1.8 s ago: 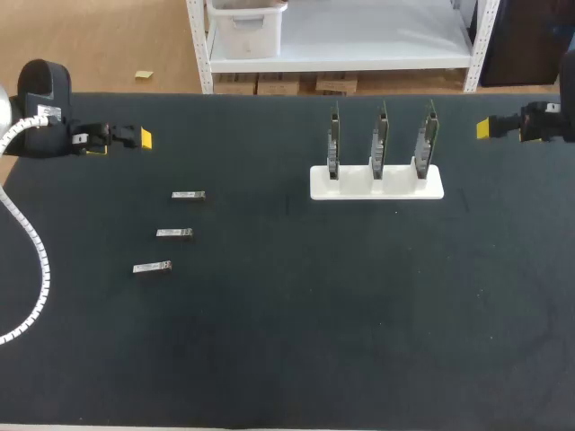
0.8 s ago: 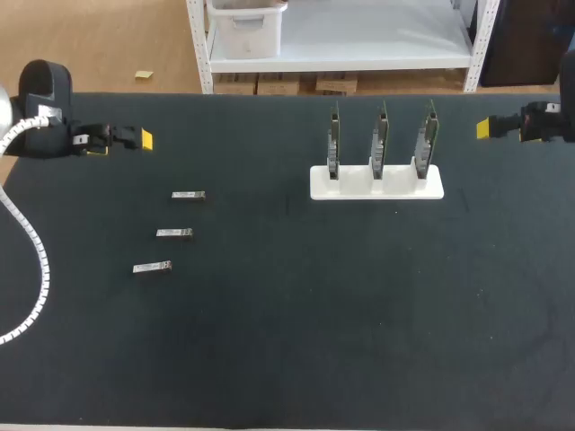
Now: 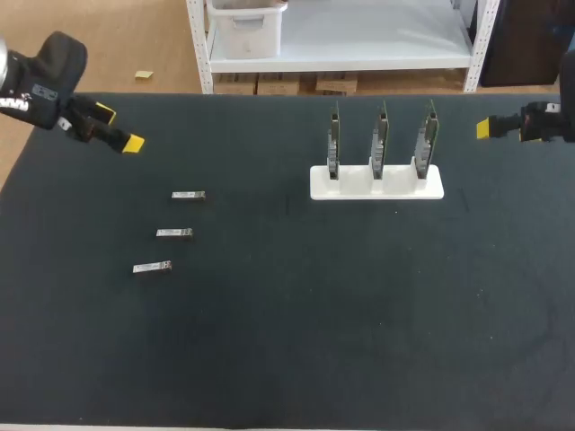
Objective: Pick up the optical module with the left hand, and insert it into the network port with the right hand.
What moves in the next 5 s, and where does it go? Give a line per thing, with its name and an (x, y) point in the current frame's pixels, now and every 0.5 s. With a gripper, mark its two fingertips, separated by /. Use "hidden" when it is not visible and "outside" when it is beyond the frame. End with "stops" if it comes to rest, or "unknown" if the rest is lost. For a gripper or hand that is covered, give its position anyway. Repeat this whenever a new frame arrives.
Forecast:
silver optical module: (189, 195) (189, 195) (189, 195) (189, 195) (189, 195) (191, 174) (195, 138) (199, 103) (226, 17) (271, 29) (298, 46)
robot's left gripper: (112, 120)/(137, 146) (140, 126)/(148, 167) (165, 149)/(161, 191) (177, 167)/(171, 206) (182, 175)/(176, 213) (179, 179)/(176, 210) (176, 194)/(176, 199) (190, 105)/(191, 110) (216, 30)/(217, 33) (267, 46)/(268, 50) (308, 65)/(307, 70)

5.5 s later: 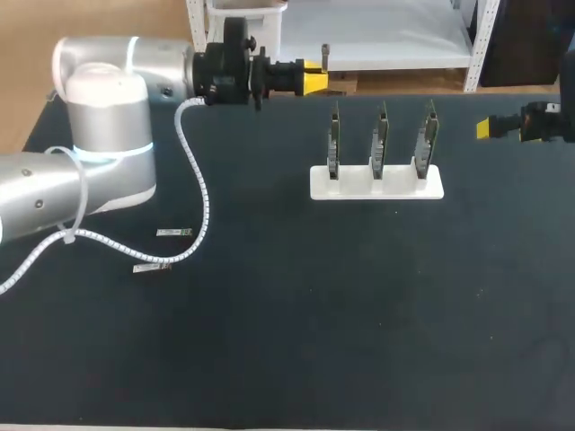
silver optical module: (324, 63) (331, 74) (336, 84) (338, 87) stops
robot's left gripper: (326, 75)/(326, 79) (331, 87)/(331, 91) (336, 96)/(336, 100) (337, 100)/(337, 104) stops
robot's right gripper: (482, 135)/(521, 138) (482, 135)/(521, 138) (482, 135)/(521, 138) (482, 135)/(521, 138) (482, 135)/(521, 138) (468, 104)/(505, 89) (407, 89)/(431, 61) (380, 98)/(384, 63) (372, 96)/(365, 71) (360, 97)/(355, 72) (344, 99)/(339, 72)

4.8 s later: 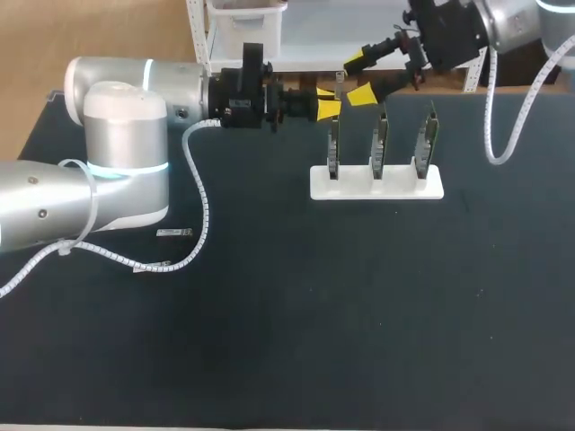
silver optical module: (339, 90) (339, 90) (339, 90) (339, 91) (339, 93) (341, 96) (343, 98) (345, 98) stops
robot's left gripper: (338, 103)/(338, 107) (338, 103)/(338, 107) (338, 103)/(338, 107) (338, 103)/(339, 107) (337, 101)/(339, 110) (334, 95)/(337, 129) (301, 99)/(307, 134) (302, 113)/(307, 147) (306, 115)/(308, 148) (312, 121)/(313, 153) (312, 126)/(312, 157)
robot's right gripper: (350, 100)/(345, 72) (341, 97)/(336, 70) (338, 100)/(334, 72) (336, 90)/(335, 81) (336, 88)/(335, 84) (339, 92)/(338, 87) (341, 92)/(341, 87) (343, 92)/(342, 88) stops

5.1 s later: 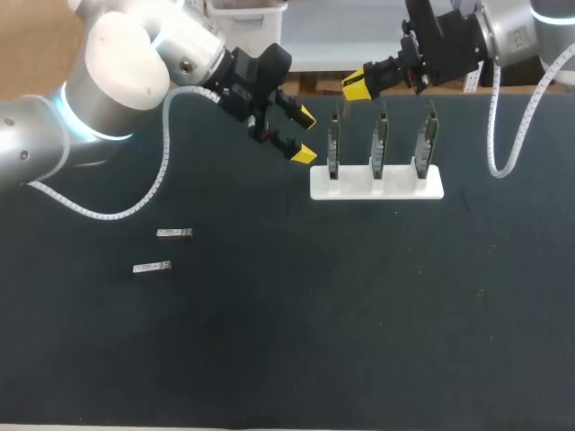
silver optical module: (348, 101) (348, 101) (345, 98) (337, 97) stops
robot's right gripper: (346, 94)/(346, 89) (346, 94)/(346, 89) (344, 91)/(343, 87) (336, 90)/(335, 85) (333, 93)/(333, 88) stops

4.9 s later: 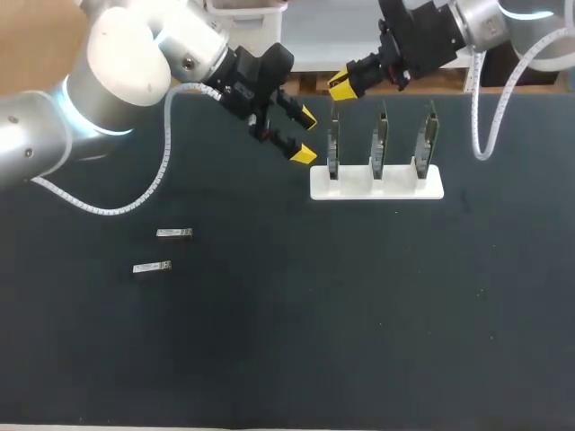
silver optical module: (334, 101) (334, 98) (335, 102) (335, 105) (335, 107) (334, 110) (334, 118) (334, 124) stops
robot's right gripper: (333, 95)/(332, 90) (332, 91)/(331, 86) (333, 96)/(333, 91) (331, 94)/(331, 89) (332, 97)/(331, 92) (331, 101)/(330, 95) (335, 100)/(332, 81) (332, 98)/(332, 97) (330, 104)/(330, 103) (331, 107)/(331, 107) (331, 110)/(331, 109)

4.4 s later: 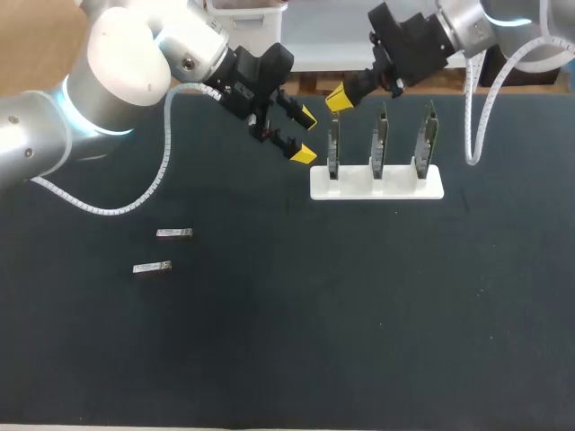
robot's left gripper: (312, 127)/(311, 158) (312, 127)/(311, 158) (312, 127)/(311, 158) (312, 127)/(311, 158) (312, 127)/(311, 158) (312, 127)/(311, 158) (312, 127)/(311, 158) (312, 127)/(311, 158) (307, 126)/(306, 157) (246, 137)/(246, 172) (178, 176)/(174, 216)
robot's right gripper: (330, 107)/(330, 107) (331, 109)/(331, 109) (329, 108)/(329, 107) (338, 84)/(338, 84) (394, 91)/(394, 91) (404, 104)/(404, 104) (405, 109)/(404, 108) (406, 118)/(399, 103) (409, 125)/(396, 97) stops

